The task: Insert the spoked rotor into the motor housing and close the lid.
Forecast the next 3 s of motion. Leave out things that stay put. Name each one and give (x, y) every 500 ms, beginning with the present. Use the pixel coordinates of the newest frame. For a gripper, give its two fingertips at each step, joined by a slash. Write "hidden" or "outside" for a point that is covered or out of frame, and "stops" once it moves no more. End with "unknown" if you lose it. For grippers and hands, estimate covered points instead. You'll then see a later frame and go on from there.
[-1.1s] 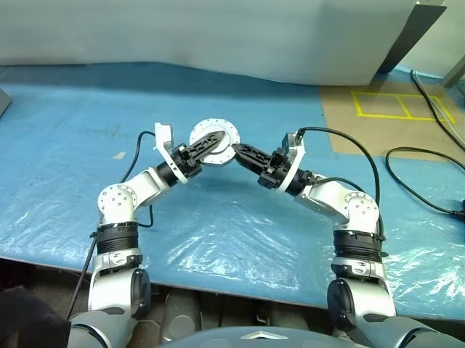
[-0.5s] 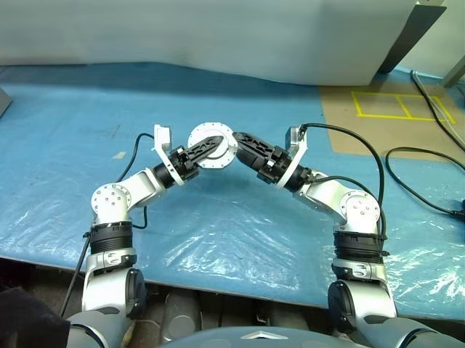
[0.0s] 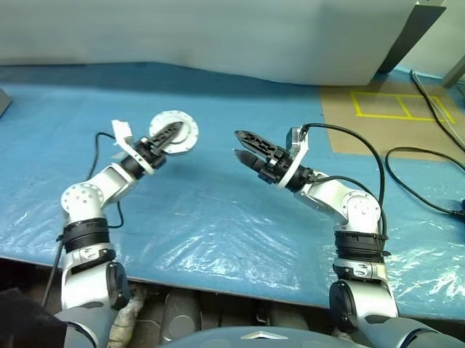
round silver motor housing with lid: (174, 133) (132, 148) (122, 152) (126, 150) (119, 152) stops
left gripper: (183, 122)/(182, 136) (139, 137)/(139, 149) (126, 138)/(127, 150) (116, 135)/(114, 139) (220, 148)/(201, 130) (229, 147)/(209, 128) (233, 149)/(213, 128)
right gripper: (235, 132)/(233, 149) (231, 136)/(232, 151) (229, 138)/(232, 154) (234, 139)/(241, 147) (250, 138)/(270, 136) (248, 138)/(271, 134) (243, 139)/(270, 133)

